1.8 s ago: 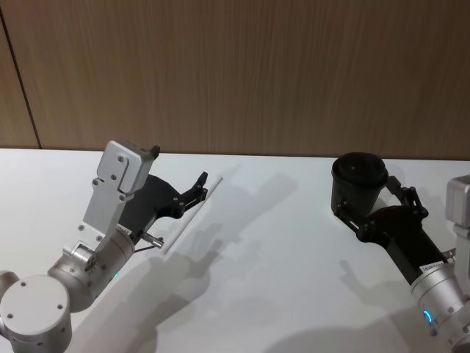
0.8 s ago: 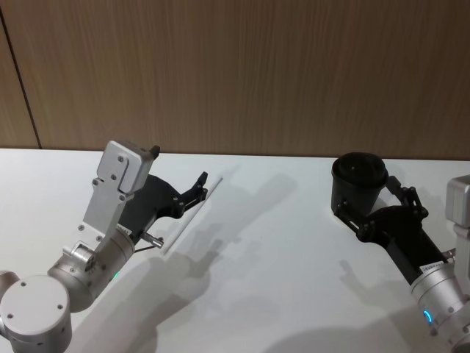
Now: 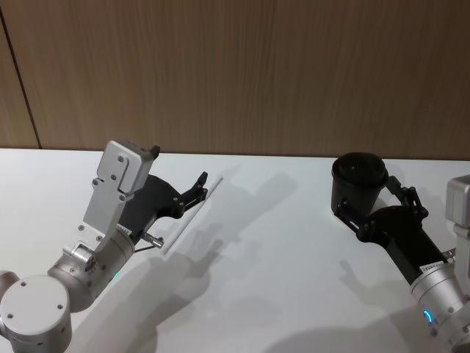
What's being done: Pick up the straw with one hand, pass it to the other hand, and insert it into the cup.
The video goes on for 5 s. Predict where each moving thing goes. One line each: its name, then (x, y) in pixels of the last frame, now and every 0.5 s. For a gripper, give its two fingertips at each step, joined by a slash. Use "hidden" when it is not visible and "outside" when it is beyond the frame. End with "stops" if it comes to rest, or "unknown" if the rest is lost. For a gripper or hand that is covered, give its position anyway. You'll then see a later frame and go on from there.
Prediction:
robot's left gripper: (158, 148)/(204, 174) (158, 148)/(204, 174) (152, 156)/(197, 181) (149, 165)/(194, 188) (144, 169)/(189, 189) (144, 170)/(189, 188) (143, 175)/(188, 194) (146, 184)/(189, 203) (145, 192)/(189, 209) (146, 192)/(190, 207) (151, 195)/(195, 208)

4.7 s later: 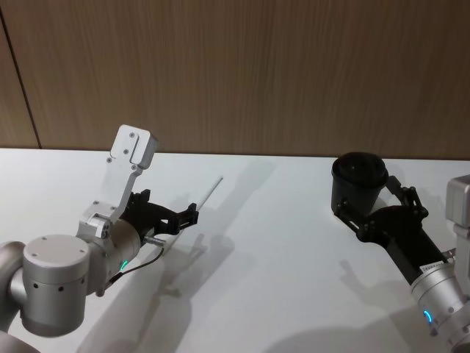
robot's left gripper: (148, 192)/(192, 207) (154, 197)/(197, 210) (159, 201)/(201, 214) (161, 206)/(203, 219) (160, 210)/(202, 223) (160, 211)/(202, 224) (159, 217)/(201, 228) (159, 219)/(201, 230) (160, 221)/(203, 232) (169, 223)/(196, 230) (177, 226)/(185, 228)

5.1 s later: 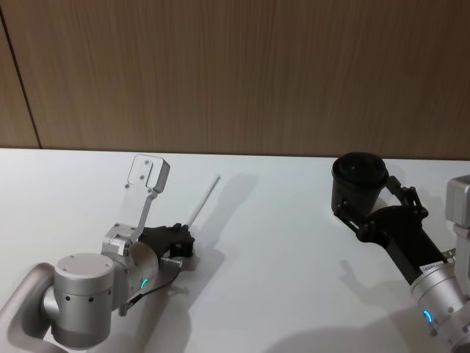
white straw: (194, 215) (195, 215) (196, 214) (205, 200) (219, 168) (250, 132) (280, 111) (292, 104) (297, 102) stops
robot's left gripper: (179, 227)/(183, 228) (180, 228)/(181, 228) (180, 227)/(182, 228) (190, 215)/(191, 216) (201, 184)/(202, 185) (225, 148)/(227, 149) (252, 131)/(253, 132) (259, 126)/(260, 127) stops
robot's right gripper: (339, 191)/(390, 179) (339, 191)/(390, 179) (339, 191)/(390, 179) (339, 191)/(390, 179) (339, 191)/(390, 179) (339, 191)/(390, 179) (339, 191)/(390, 179) (339, 191)/(390, 179) (343, 176)/(393, 166) (354, 132)/(402, 129) (369, 85)/(408, 94)

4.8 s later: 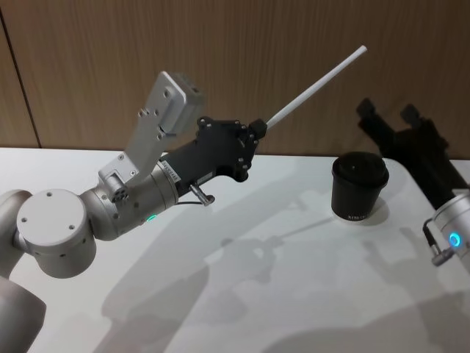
white straw: (298, 101) (298, 101) (298, 101) (298, 101) (298, 101) (299, 102) (299, 103) (300, 104) (300, 104) (306, 101) (318, 95)
robot's left gripper: (262, 124)/(263, 125) (262, 124)/(263, 125) (262, 124)/(263, 125) (262, 124)/(263, 125) (262, 124)/(263, 125) (262, 124)/(263, 125) (262, 124)/(263, 125) (262, 124)/(263, 125) (262, 124)/(263, 125) (258, 115)/(273, 131) (250, 106)/(282, 140)
robot's right gripper: (363, 102)/(407, 107) (369, 60)/(400, 77) (351, 48)/(369, 75) (331, 51)/(345, 81) (316, 56)/(331, 85) (317, 61)/(331, 86) (321, 69)/(329, 81) (327, 76)/(328, 79) (328, 78)/(329, 79) (333, 73)/(334, 74) (341, 65)/(342, 66)

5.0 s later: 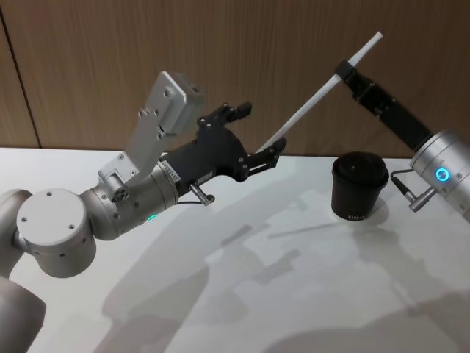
white straw: (318, 95) (336, 88) (352, 82) (366, 83) (375, 88) (377, 90) (373, 92) (369, 95) (366, 100) (361, 118) (355, 139)
robot's right gripper: (341, 65)/(342, 66) (352, 58)/(353, 58) (364, 51)/(366, 50) (372, 54)/(374, 53) (381, 59)/(382, 58) (381, 61)/(382, 60) (377, 63)/(378, 62) (372, 67)/(374, 66) (370, 71)/(372, 71) (368, 75)/(370, 75) (365, 77)/(371, 75)

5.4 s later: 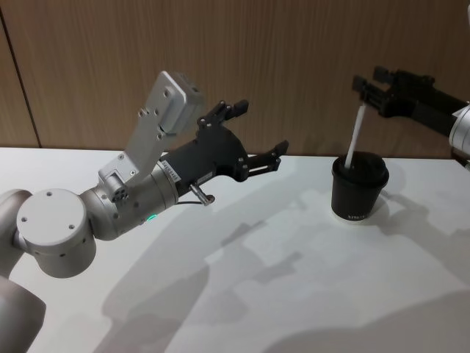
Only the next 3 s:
white straw: (350, 157) (348, 163) stops
robot's left gripper: (247, 103)/(285, 144) (247, 103)/(285, 144) (244, 93)/(284, 130) (233, 71)/(277, 101) (236, 69)/(279, 99) stops
robot's right gripper: (356, 80)/(375, 71) (348, 85)/(384, 68) (346, 89)/(387, 70) (339, 102)/(384, 79) (334, 111)/(380, 86) (332, 114)/(379, 89) (331, 115)/(378, 90)

